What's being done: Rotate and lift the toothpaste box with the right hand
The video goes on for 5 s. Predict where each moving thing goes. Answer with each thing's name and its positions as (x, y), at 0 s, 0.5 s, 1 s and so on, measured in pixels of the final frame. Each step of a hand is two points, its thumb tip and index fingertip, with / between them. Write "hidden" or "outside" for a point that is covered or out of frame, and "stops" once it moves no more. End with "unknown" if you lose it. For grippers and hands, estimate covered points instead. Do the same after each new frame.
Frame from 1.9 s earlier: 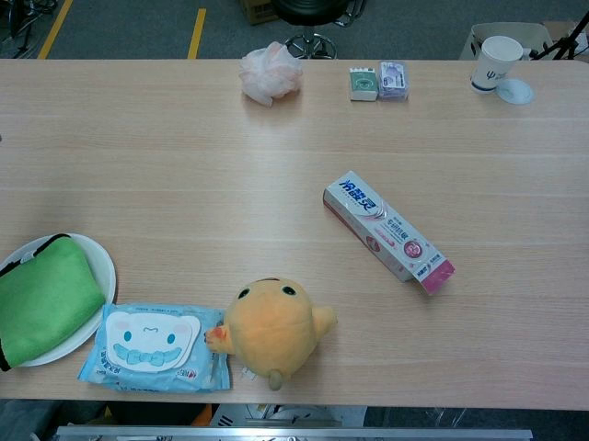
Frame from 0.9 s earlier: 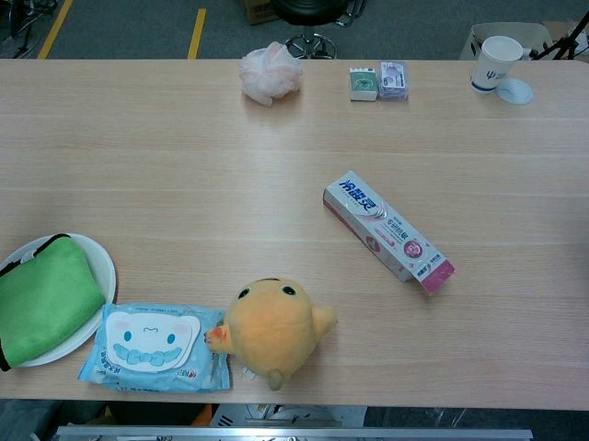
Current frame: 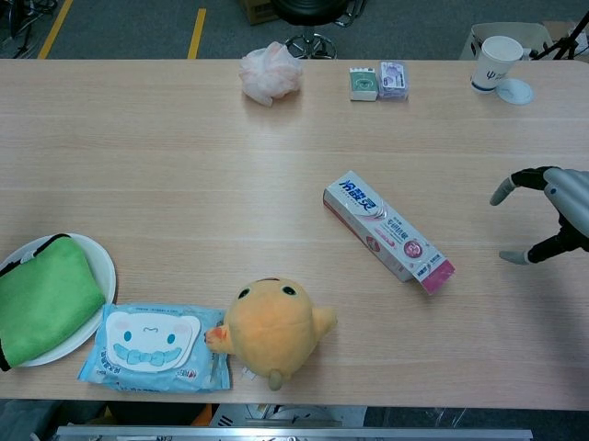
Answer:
right robot hand: (501, 255)/(492, 203) (477, 258)/(472, 207) (456, 260)/(457, 211) (437, 266)/(444, 217) (415, 259)/(424, 213) (374, 243)/(380, 196) (371, 254)/(373, 208) (391, 254)/(395, 205) (424, 235)/(431, 186) (401, 241)/(405, 193) (401, 244)/(406, 196)

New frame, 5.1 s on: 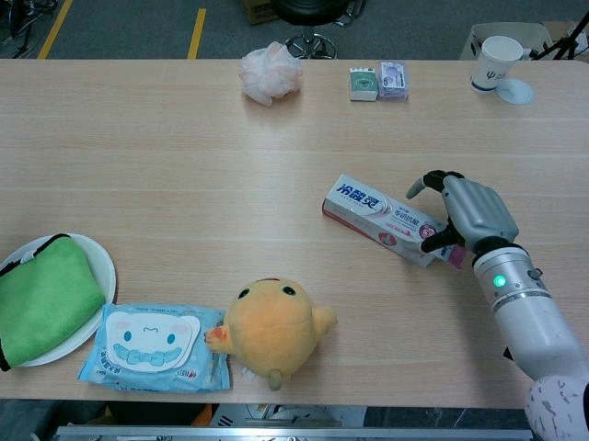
white and pink toothpaste box: (391, 222) (397, 213) (398, 211) (398, 211) (398, 214) (399, 220) (400, 194) (406, 140) (410, 110) (412, 132) (422, 183)
white toothpaste tube: hidden hidden hidden hidden hidden hidden hidden (417, 161) (460, 226) (472, 244) (472, 244)
right robot hand: (403, 244)/(409, 197) (429, 231)/(437, 184) (405, 227)/(408, 182) (385, 229)/(384, 186) (379, 231)/(378, 190) (380, 225)/(382, 184) (383, 202)/(388, 155) (387, 152)/(402, 91) (390, 127)/(412, 59) (392, 142)/(409, 73) (403, 180)/(416, 92)

